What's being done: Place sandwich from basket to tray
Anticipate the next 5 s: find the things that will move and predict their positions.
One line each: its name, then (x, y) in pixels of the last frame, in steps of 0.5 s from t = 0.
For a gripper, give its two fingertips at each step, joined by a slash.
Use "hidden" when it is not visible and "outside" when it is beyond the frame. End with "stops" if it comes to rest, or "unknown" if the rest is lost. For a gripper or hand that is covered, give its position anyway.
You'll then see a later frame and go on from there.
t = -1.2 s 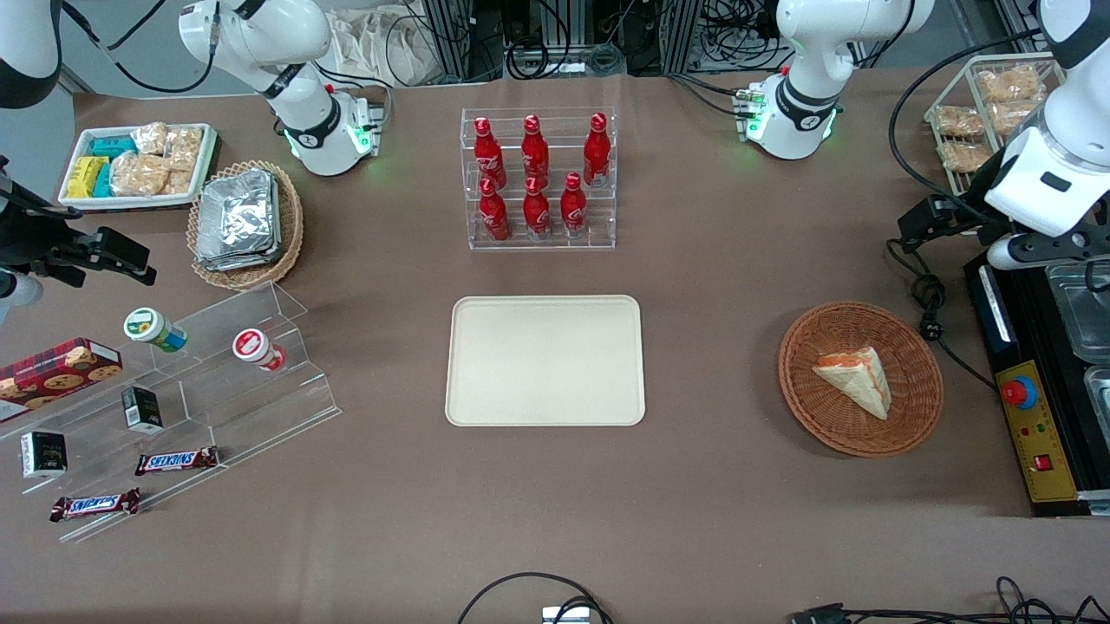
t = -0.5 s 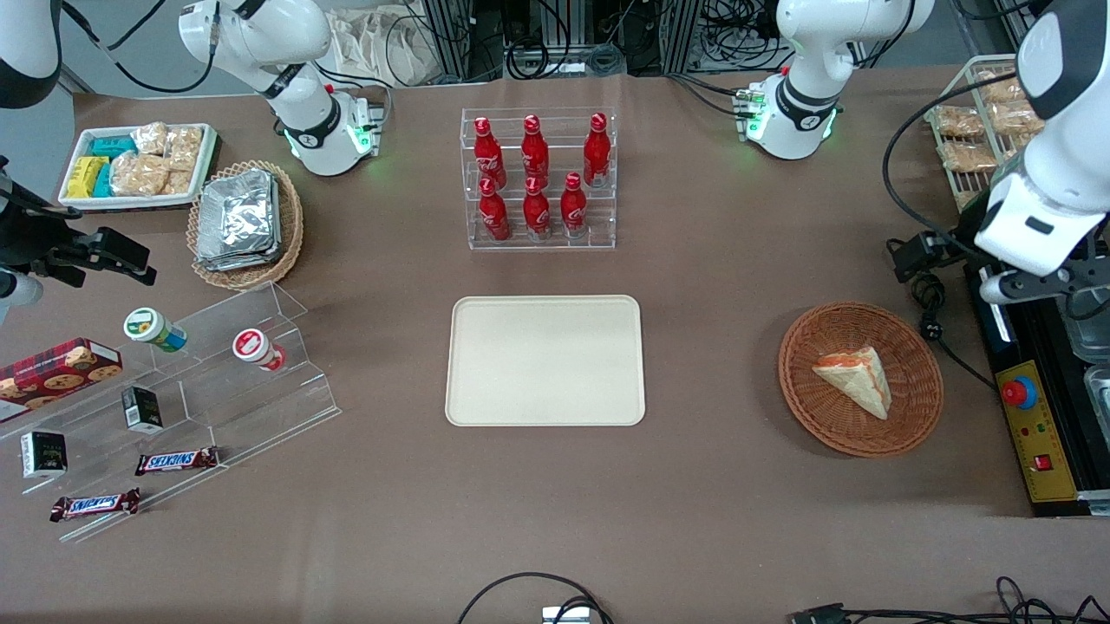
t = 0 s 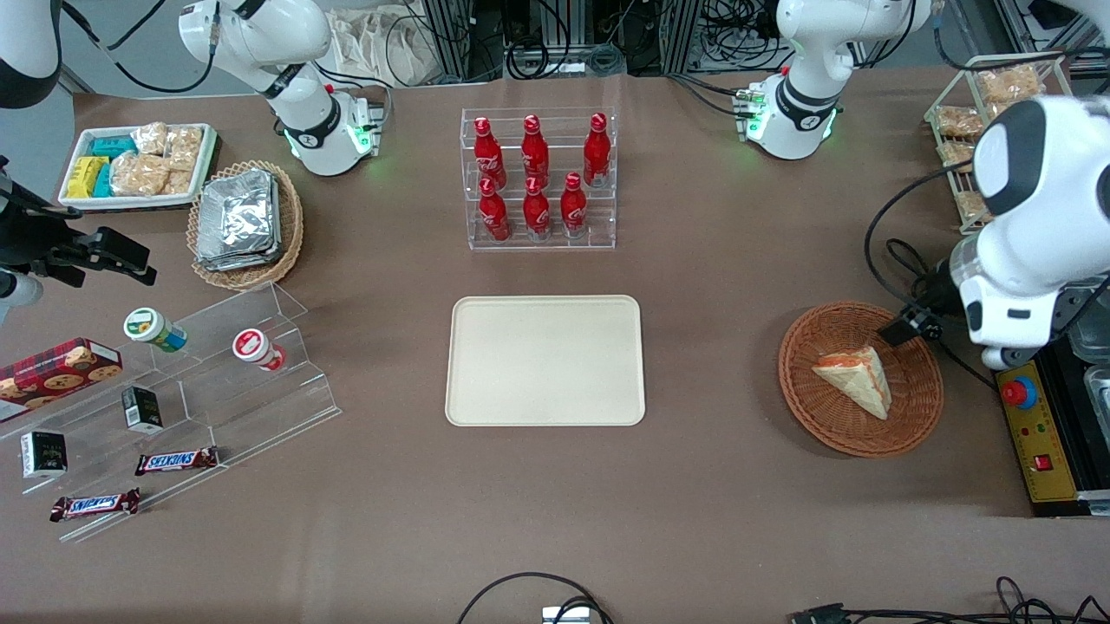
triangular sandwich: (857, 376) (857, 376) (857, 376) (857, 376) (857, 378) (864, 379) (870, 369) (803, 345) (682, 352) (623, 375) (613, 375)
gripper: (883, 336)/(924, 298) (879, 382)/(907, 341) (861, 388)/(885, 347) (847, 387)/(870, 347) (845, 387)/(864, 354) (848, 373)/(857, 361) (882, 356)/(891, 350) (807, 308)/(820, 308) (660, 314)/(672, 314) (620, 352)/(630, 351) (610, 355)/(619, 354)

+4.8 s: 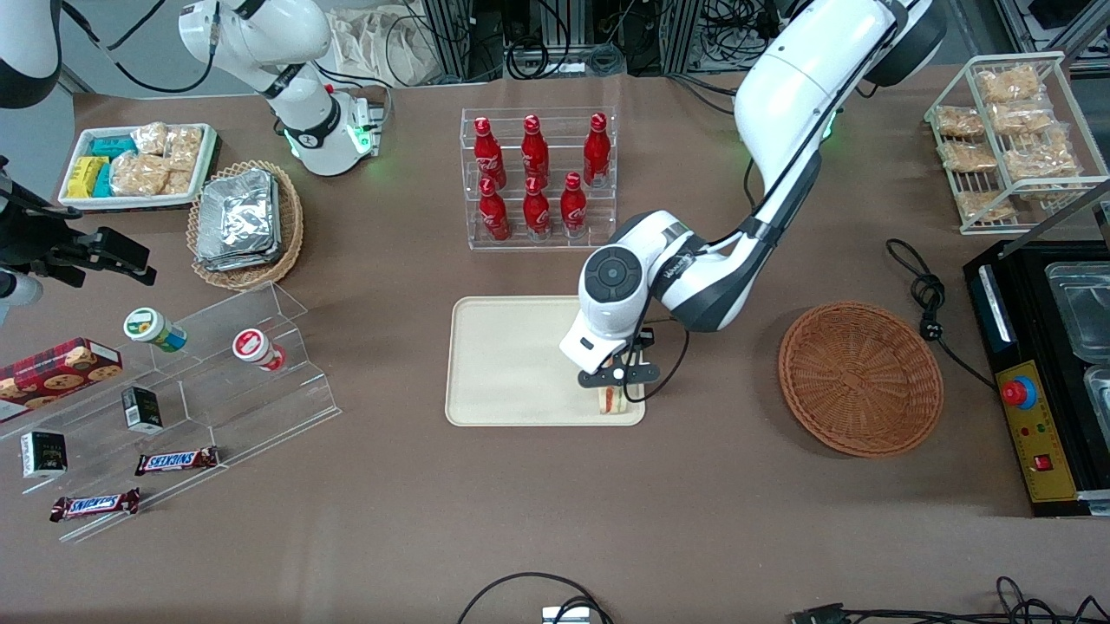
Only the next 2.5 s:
gripper: (609, 355)/(618, 354) (613, 354)/(622, 353) (599, 354)/(628, 352) (589, 356)/(636, 352) (607, 376)/(659, 365) (749, 387)/(804, 374)

